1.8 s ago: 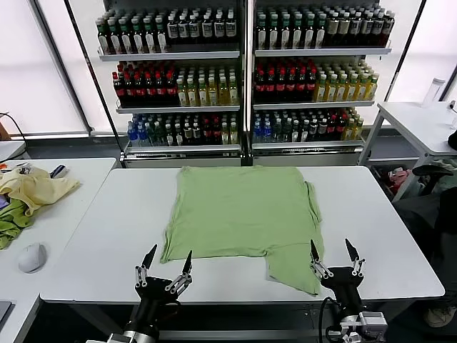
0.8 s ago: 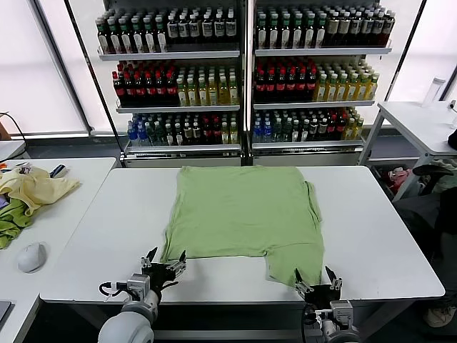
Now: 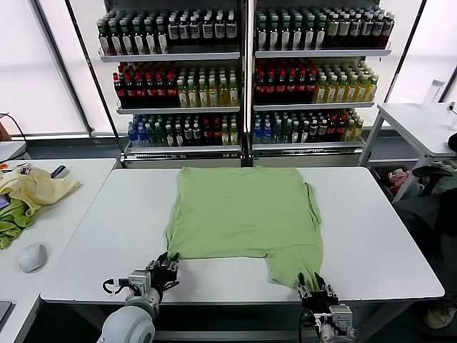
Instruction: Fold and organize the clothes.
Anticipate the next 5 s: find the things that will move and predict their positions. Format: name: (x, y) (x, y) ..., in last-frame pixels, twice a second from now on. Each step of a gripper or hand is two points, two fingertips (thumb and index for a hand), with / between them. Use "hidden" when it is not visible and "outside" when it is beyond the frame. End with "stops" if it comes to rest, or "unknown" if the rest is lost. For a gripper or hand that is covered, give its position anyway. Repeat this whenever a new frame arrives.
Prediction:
light green polo shirt: (245, 219) (244, 220) (245, 215) (243, 208) (242, 201) (241, 200) (242, 200) (243, 200) (246, 203) (249, 217) (251, 237)
human hand: outside (448, 184)/(447, 191) (438, 183)/(439, 191) (443, 168)/(444, 175) (449, 153)/(448, 159) (453, 154)/(451, 159) (450, 154)/(445, 160) (448, 155)/(443, 161) outside outside outside
robot's left gripper: (168, 257)/(178, 258) (172, 255)/(174, 255) (172, 236)/(174, 236) (172, 222)/(174, 222) (175, 218)/(177, 218) (162, 220)/(179, 222) (163, 223)/(186, 225) (174, 219)/(181, 220) (174, 222)/(176, 222) (169, 237)/(170, 237) (168, 266)/(170, 266)
robot's right gripper: (313, 289)/(301, 289) (311, 278)/(309, 278) (316, 243)/(314, 243) (309, 210)/(307, 211) (304, 206)/(298, 208) (320, 215)/(298, 219) (320, 225)/(298, 227) (312, 227)/(305, 227) (314, 235)/(312, 235) (324, 252)/(321, 252) (332, 268)/(327, 269)

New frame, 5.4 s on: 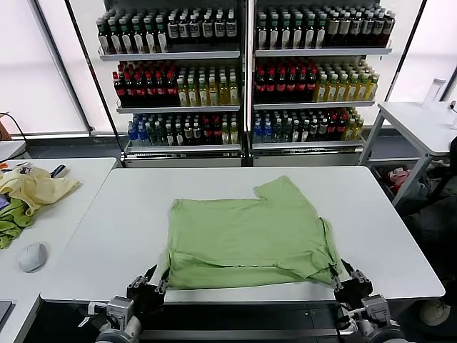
light green polo shirt: (251, 240) (251, 240) (251, 240) (251, 240) (251, 240) (250, 240) (246, 240) (247, 239) (249, 241) (250, 246) (249, 251)
human hand: outside outside (454, 116)/(437, 133) (448, 113)/(425, 139) (444, 120)/(425, 148) (447, 123)/(431, 152) (453, 126)/(441, 141) outside outside outside outside
robot's left gripper: (156, 267)/(170, 270) (148, 246)/(177, 250) (162, 210)/(188, 213) (168, 194)/(192, 196) (167, 201)/(190, 203) (178, 207)/(188, 208) (181, 207)/(182, 207) (178, 197)/(180, 197) (178, 203)/(180, 203) (180, 223)/(181, 223) (178, 235)/(183, 236)
robot's right gripper: (346, 258)/(326, 263) (339, 227)/(310, 234) (318, 196)/(293, 201) (311, 181)/(288, 185) (304, 185)/(282, 187) (293, 193)/(283, 194) (288, 192)/(286, 192) (293, 183)/(291, 183) (303, 188)/(301, 188) (314, 213)/(312, 213) (315, 230)/(308, 231)

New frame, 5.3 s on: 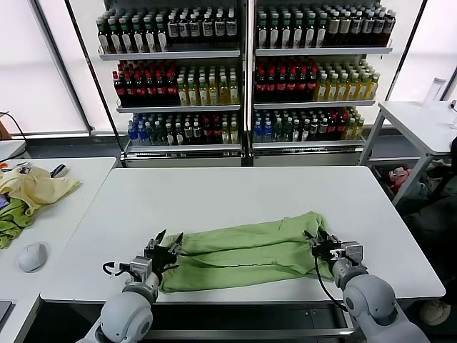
light green polo shirt: (248, 254) (248, 254) (243, 253) (220, 249) (180, 243) (203, 244) (211, 244) stops
human hand: outside outside outside (454, 145)/(428, 161) outside outside outside outside (455, 154)/(441, 165) (452, 158)/(443, 163) (442, 161)/(435, 169)
robot's left gripper: (166, 232)/(182, 235) (156, 252)/(184, 252) (167, 259)/(179, 258) (140, 245)/(143, 245) (115, 215)/(117, 214) (175, 207)/(177, 207) (217, 217)/(221, 216) (222, 220)/(240, 218) (171, 227)/(195, 225) (170, 241)/(193, 237) (181, 242)/(191, 238)
robot's right gripper: (319, 233)/(303, 235) (324, 230)/(298, 234) (325, 228)/(299, 232) (323, 222)/(296, 226) stops

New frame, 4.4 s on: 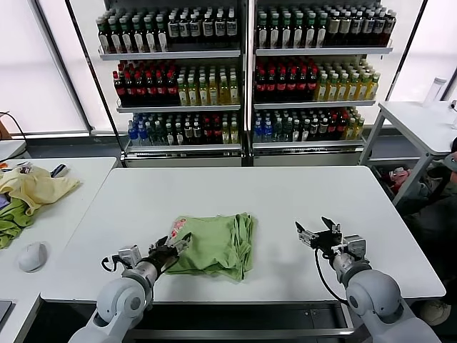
light green polo shirt: (211, 245) (212, 245) (210, 243) (179, 233) (116, 214) (165, 213) (210, 219) (217, 223) (221, 224) (221, 224) (225, 221)
human hand: (453, 157)/(445, 161) (444, 160)/(437, 167) (435, 163)/(430, 172) (431, 140)/(431, 154) outside outside outside outside outside outside outside
robot's left gripper: (168, 238)/(192, 234) (179, 242)/(192, 238) (181, 231)/(183, 230) (154, 216)/(155, 215) (104, 185)/(106, 184) (184, 196)/(185, 196) (242, 202)/(250, 203) (224, 201)/(247, 203) (162, 209)/(190, 209) (143, 216)/(173, 215) (140, 218)/(170, 217)
robot's right gripper: (322, 221)/(295, 226) (324, 221)/(297, 226) (325, 221)/(298, 226) (324, 219)/(297, 224) (319, 215)/(292, 220) (322, 216)/(295, 221) (325, 212)/(297, 217) (311, 212)/(284, 216) (277, 224)/(251, 225) (259, 225)/(245, 224) (260, 216)/(258, 216)

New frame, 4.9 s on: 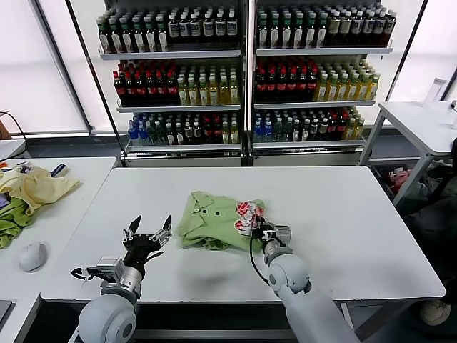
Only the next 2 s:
light green polo shirt: (221, 222) (241, 216) (253, 211) stops
robot's left gripper: (141, 218)/(170, 217) (143, 218)/(173, 218) (145, 218)/(175, 219) (149, 222)/(180, 224) (153, 224)/(184, 227)
robot's right gripper: (258, 219)/(255, 219) (278, 197)/(276, 198) (303, 192)/(288, 196) (336, 215)/(306, 219) (348, 225)/(315, 229)

